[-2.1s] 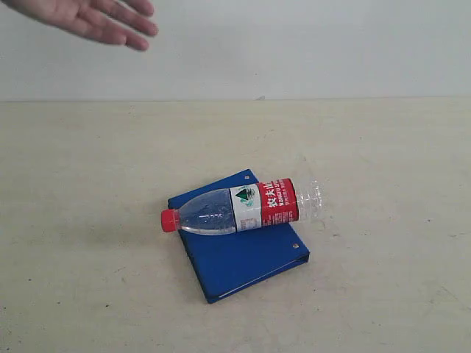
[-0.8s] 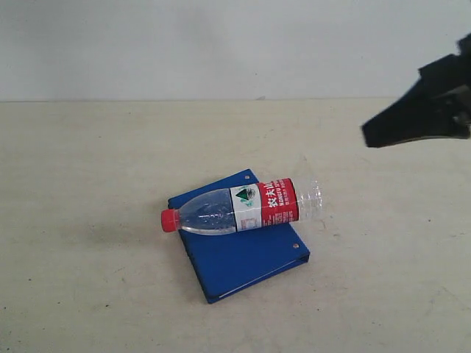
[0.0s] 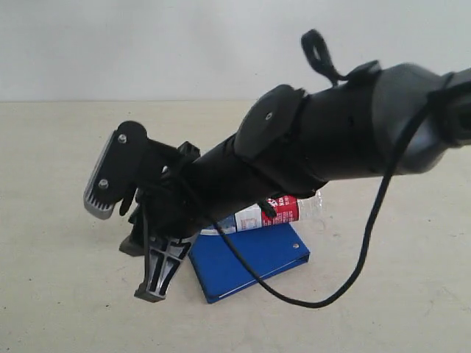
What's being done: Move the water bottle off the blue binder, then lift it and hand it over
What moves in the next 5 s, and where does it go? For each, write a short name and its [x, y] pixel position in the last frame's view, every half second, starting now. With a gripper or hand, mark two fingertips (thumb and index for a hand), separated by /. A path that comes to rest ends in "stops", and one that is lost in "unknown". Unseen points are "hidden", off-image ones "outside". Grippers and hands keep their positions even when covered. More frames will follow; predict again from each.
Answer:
clear water bottle with red cap: [244, 207] [244, 207] [244, 207] hidden hidden [258, 126] [278, 144] [279, 144] [278, 143] [276, 141] [268, 136]
robot's right gripper: [126, 243]/[133, 221] [157, 255]/[162, 213] [166, 245]/[173, 206] [171, 221]/[175, 198] [223, 63]/[241, 44] [325, 31]/[331, 28] [328, 62]/[360, 74] [332, 102]/[343, 132] [339, 132]/[352, 158] [328, 114]/[338, 139] [305, 110]/[314, 135]

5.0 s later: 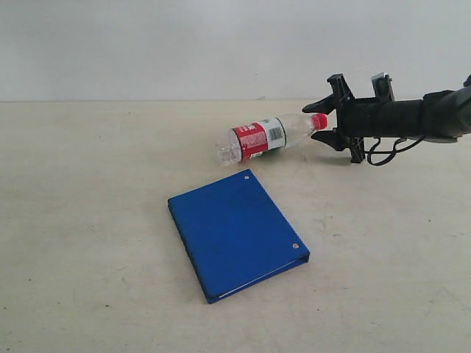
clear water bottle with red cap: [268, 136] [261, 129] stops
human hand: outside outside outside [121, 0]/[161, 9] [74, 0]/[110, 11] [32, 0]/[63, 7] [15, 0]/[43, 4] [15, 0]/[48, 8] [15, 0]/[50, 1] [14, 0]/[48, 0] [12, 0]/[44, 1]
robot's right gripper: [305, 110]/[313, 134] [315, 122]/[315, 123] [270, 76]/[270, 76] [242, 68]/[242, 68] [269, 99]/[269, 99] [261, 119]/[261, 119] [275, 74]/[275, 74] [290, 58]/[290, 58] outside [379, 66]/[379, 66] [341, 109]/[347, 100]

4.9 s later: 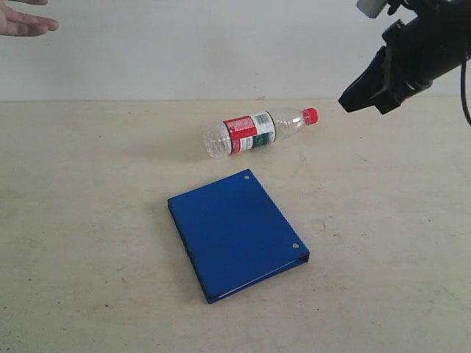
clear water bottle with red cap: [258, 132] [258, 132] [258, 132] [258, 132] [258, 132] [258, 132] [292, 160] stops
human hand: [13, 0]/[46, 1] [7, 0]/[37, 0] outside outside outside [18, 0]/[48, 5] [18, 0]/[47, 8] [18, 0]/[49, 10] [20, 0]/[52, 11] [21, 0]/[53, 13] [21, 0]/[54, 15]
robot's right gripper: [344, 102]/[345, 100] [335, 111]/[358, 87] [310, 129]/[330, 99] [309, 119]/[330, 89] [292, 59]/[307, 57] [254, 100]/[264, 101] [290, 118]/[294, 115] [309, 109]/[345, 98] [331, 195]/[368, 184] [322, 192]/[356, 179] [323, 201]/[346, 191]

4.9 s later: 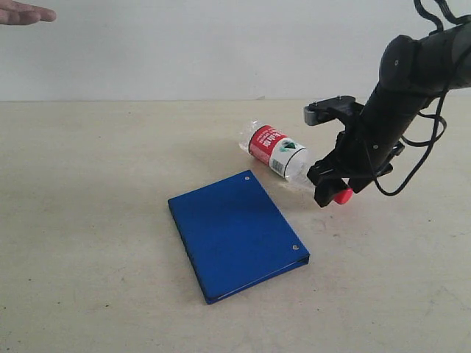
clear water bottle with red cap: [291, 160] [292, 155] [300, 148] [319, 137] [338, 125] [353, 119] stops
human hand: [21, 0]/[54, 15] [22, 0]/[57, 15] [33, 0]/[66, 16] [57, 0]/[83, 19] [81, 0]/[100, 21] [95, 0]/[112, 21] [87, 0]/[107, 19] [76, 0]/[99, 15] [61, 0]/[88, 8] [53, 0]/[80, 5] [91, 1]/[102, 24]
robot's right gripper: [320, 202]/[349, 190] [326, 199]/[342, 193] [336, 152]/[353, 145] [367, 114]/[387, 106] [355, 75]/[375, 70] [352, 60]/[372, 53] [348, 30]/[386, 17] [356, 55]/[396, 49] [294, 185]/[328, 182] [268, 237]/[301, 230] [268, 237]/[301, 230]

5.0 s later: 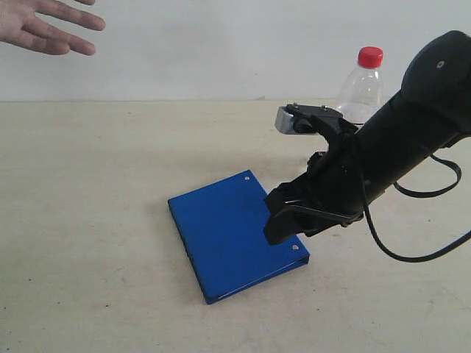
blue binder: [237, 235] [237, 235] [237, 235] [237, 235] [237, 235] [237, 235] [237, 235] [237, 235] [237, 235] [237, 235] [227, 238]
human hand: [91, 1]/[102, 24] [66, 0]/[91, 9] [59, 0]/[88, 0] outside outside outside outside [112, 0]/[137, 12] [107, 0]/[129, 17] [96, 0]/[122, 16] [96, 0]/[123, 12]
robot's left gripper: outside outside outside [32, 272]/[35, 271] [129, 262]/[131, 261] [134, 216]/[146, 211] [161, 257]/[186, 244] [163, 248]/[189, 236] [153, 257]/[182, 246] [170, 253]/[196, 240] [171, 248]/[197, 235]
robot's right gripper: [268, 237]/[301, 230] [268, 238]/[301, 229] [273, 240]/[305, 230] [273, 248]/[308, 244] [258, 230]/[293, 231] [257, 216]/[295, 216] [253, 234]/[287, 236] [249, 212]/[288, 212] [249, 206]/[288, 206] [244, 206]/[283, 209] [233, 225]/[271, 229]

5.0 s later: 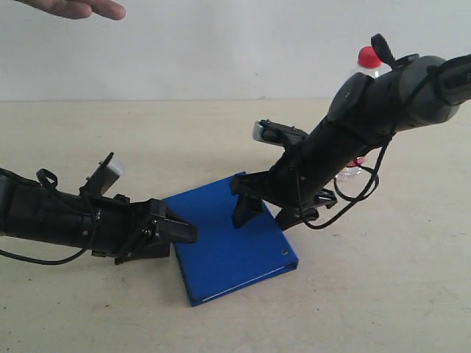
blue binder: [227, 238] [205, 252] [199, 223] [193, 212] [174, 202] [165, 183] [150, 191] [147, 195] [136, 210] [143, 203] [170, 92]
human hand: [96, 0]/[123, 12] [102, 0]/[133, 5] [79, 0]/[108, 1] [56, 0]/[87, 2] [74, 0]/[104, 4] [93, 0]/[124, 2] [99, 0]/[128, 0] outside outside outside outside
robot's left gripper: [171, 248]/[197, 235] [166, 245]/[192, 233] [199, 226]/[207, 221] [197, 222]/[204, 219] [151, 178]/[157, 175] [148, 161]/[153, 159] [133, 156]/[142, 153] [142, 150]/[148, 146] [124, 186]/[144, 184] [77, 158]/[105, 157] outside
robot's right gripper: [233, 225]/[271, 229] [224, 268]/[254, 266] [208, 248]/[239, 250] [210, 253]/[237, 248] [232, 274]/[249, 263] [247, 255]/[266, 249] [210, 206]/[230, 213] [191, 194]/[211, 201] [184, 207]/[191, 208] [185, 203]/[192, 204] [200, 126]/[210, 124]

